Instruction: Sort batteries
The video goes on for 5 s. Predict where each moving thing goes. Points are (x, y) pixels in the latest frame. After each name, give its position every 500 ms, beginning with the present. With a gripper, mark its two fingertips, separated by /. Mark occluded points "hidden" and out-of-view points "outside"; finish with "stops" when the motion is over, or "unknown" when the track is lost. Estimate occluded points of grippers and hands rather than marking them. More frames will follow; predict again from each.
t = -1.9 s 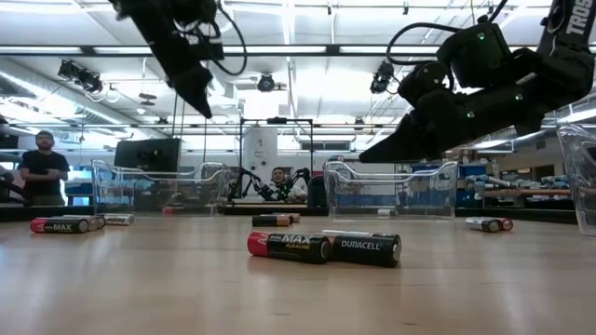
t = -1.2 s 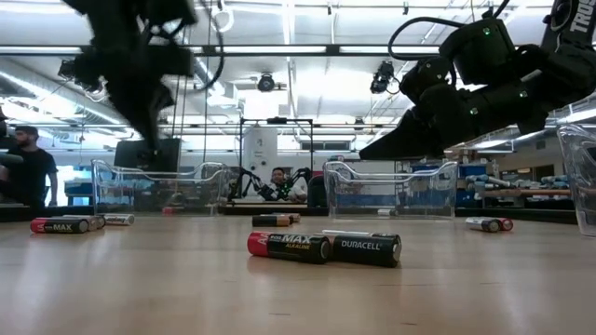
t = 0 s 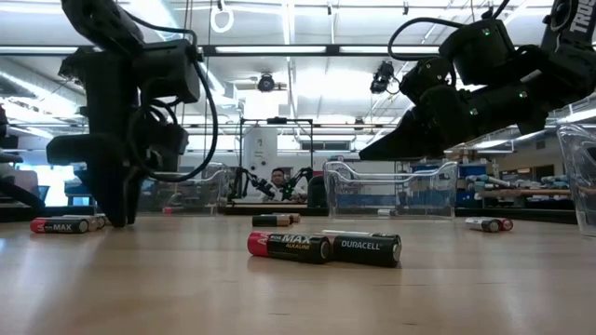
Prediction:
silver battery: (117, 220) (118, 219) (127, 219) (138, 219) (145, 218) (186, 198) (263, 154) (324, 130) (341, 144) (370, 125) (403, 78)
robot's left gripper: (123, 228)/(113, 232) (147, 208)/(145, 209) (134, 194)/(126, 196) (147, 217)/(134, 219) (150, 221)/(142, 222) (177, 214)/(175, 214) (287, 135)/(288, 135) (328, 133)/(329, 133) (333, 167)/(333, 168) (375, 116)/(376, 115) (408, 70)/(408, 68)
robot's right gripper: (360, 156)/(360, 156) (360, 156)/(360, 156) (360, 156)/(360, 156) (360, 156)/(360, 156) (360, 156)/(360, 156) (359, 156)/(359, 156) (358, 153)/(358, 153) (358, 157)/(358, 157) (360, 161)/(360, 161) (379, 131)/(379, 131) (403, 89)/(405, 92)

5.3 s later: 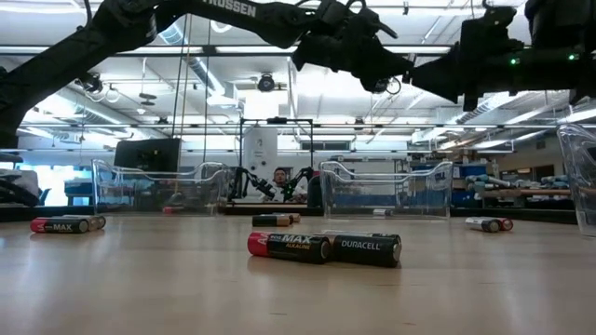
silver battery: (409, 69) (414, 61) (414, 62) (415, 67) (397, 105) (381, 142) (376, 174) (372, 206) (374, 208) (374, 212) (380, 212)
robot's left gripper: (410, 65)/(409, 63) (416, 56)/(416, 54) (415, 58)/(415, 56) (405, 61)/(408, 56) (396, 26)/(396, 24) (382, 22)/(382, 22) (311, 31)/(311, 30) (264, 43)/(264, 43) (263, 46)/(263, 46) (263, 46)/(263, 46) (260, 69)/(260, 69)
robot's right gripper: (408, 74)/(411, 82) (405, 65)/(410, 72) (404, 69)/(406, 71) (404, 80)/(406, 82) (389, 120)/(392, 120) (383, 155)/(386, 156) (367, 179)/(370, 178) (376, 213)/(379, 213) (380, 215)/(384, 215) (379, 195)/(383, 194) (371, 160)/(371, 160)

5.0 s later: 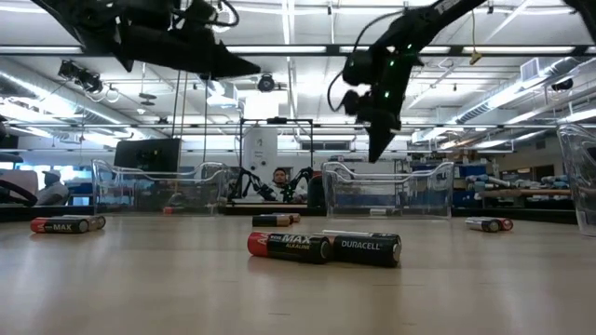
black and copper battery: (285, 218) (285, 218) (285, 218) (285, 218) (285, 218) (285, 218) (285, 218) (284, 218) (282, 218) (279, 219) (325, 155)
robot's left gripper: (260, 69)/(260, 69) (250, 68)/(250, 68) (243, 77)/(243, 77) (241, 80)/(241, 80) (242, 79)/(242, 79) (241, 85)/(241, 84) stops
robot's right gripper: (371, 160)/(371, 160) (361, 124)/(361, 124) (371, 136)/(371, 137) (346, 144)/(346, 147) (299, 161)/(304, 164) (284, 191)/(292, 191) (293, 219)/(301, 216) (290, 220)/(296, 218) (291, 222)/(294, 221) (295, 219)/(297, 219) (310, 159)/(310, 160)

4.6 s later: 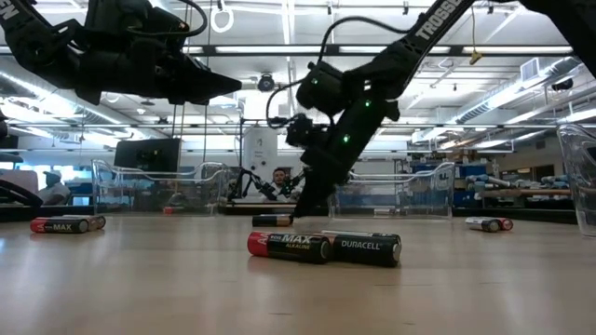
black and copper battery: (278, 219) (336, 139) (482, 83) hidden hidden hidden hidden hidden hidden hidden hidden
robot's left gripper: (241, 85)/(241, 85) (241, 85)/(241, 85) (241, 85)/(241, 85) (241, 83)/(241, 83) (241, 83)/(241, 83) (242, 82)/(241, 82) (242, 82)/(241, 82) (242, 82)/(241, 82) (242, 84)/(241, 84) (216, 114)/(216, 113) (119, 168)/(118, 168)
robot's right gripper: (297, 212)/(298, 212) (324, 139)/(324, 141) (499, 52)/(495, 59) outside outside outside outside (521, 71)/(520, 73) (397, 115)/(397, 116) (389, 156)/(389, 156) (392, 171)/(392, 171)

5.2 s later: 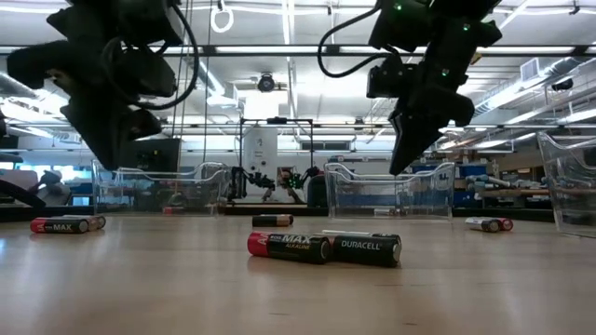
silver battery: (84, 221) (84, 221) (84, 221) (145, 206) (206, 191) (259, 108) (279, 55) (281, 42) (302, 38) (307, 34) (308, 38)
robot's left gripper: (112, 169)/(111, 168) (110, 203)/(97, 201) (103, 225)/(84, 226) (108, 230)/(103, 231) (207, 199)/(205, 200) (291, 71)/(290, 69) (282, 45)/(281, 42) (283, 30)/(282, 27) (302, 28)/(301, 25) (308, 21)/(307, 18) (310, 27)/(308, 22)
robot's right gripper: (394, 173)/(394, 173) (391, 172)/(391, 172) (392, 171)/(392, 171) (390, 171)/(390, 171) (388, 166)/(388, 166) (318, 112)/(318, 112) (302, 63)/(305, 69) (297, 33)/(300, 48) (295, 29)/(298, 44) (296, 41)/(298, 47) (297, 48)/(299, 52)

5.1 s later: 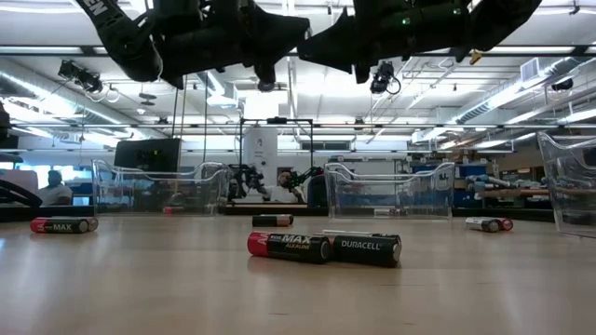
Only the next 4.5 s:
silver battery: (308, 39) (310, 51) (314, 72) (350, 134) (375, 187) (381, 205) (383, 210) stops
robot's left gripper: (310, 32)/(309, 24) (311, 43)/(310, 34) (308, 66)/(309, 60) (289, 81)/(290, 79) (276, 91)/(276, 90) stops
robot's right gripper: (298, 50)/(299, 54) (301, 67)/(303, 70) (311, 88)/(313, 90) (351, 144)/(354, 144) (375, 198)/(379, 198) (379, 208)/(383, 208) (380, 211)/(387, 211) (379, 182)/(383, 181) (388, 138)/(388, 138) (453, 145)/(448, 149)

